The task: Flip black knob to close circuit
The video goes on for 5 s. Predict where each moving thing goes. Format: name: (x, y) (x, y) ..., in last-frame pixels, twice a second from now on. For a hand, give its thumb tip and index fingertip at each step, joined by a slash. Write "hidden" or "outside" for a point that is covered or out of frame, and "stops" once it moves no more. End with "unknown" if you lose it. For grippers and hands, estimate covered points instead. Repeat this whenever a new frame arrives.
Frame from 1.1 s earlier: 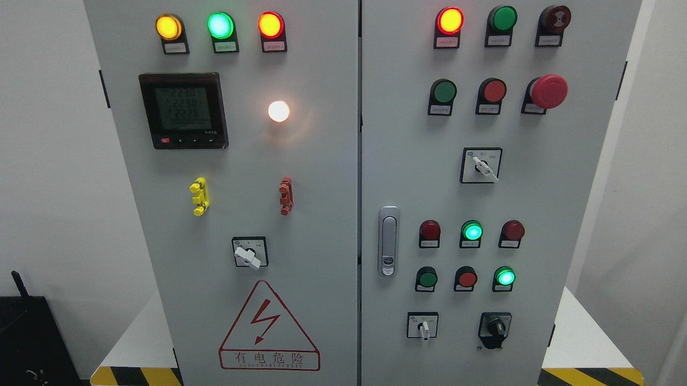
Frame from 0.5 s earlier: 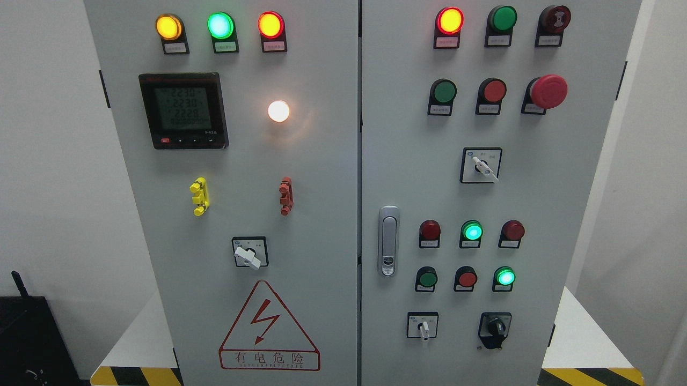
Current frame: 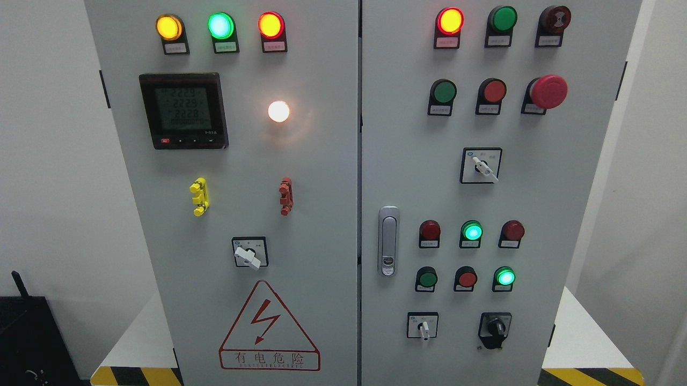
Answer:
right robot hand: outside outside outside outside outside outside (486, 376)/(532, 367) (489, 369)/(533, 360) (491, 359)/(534, 352) (491, 351)/(534, 346) (490, 346)/(533, 340)

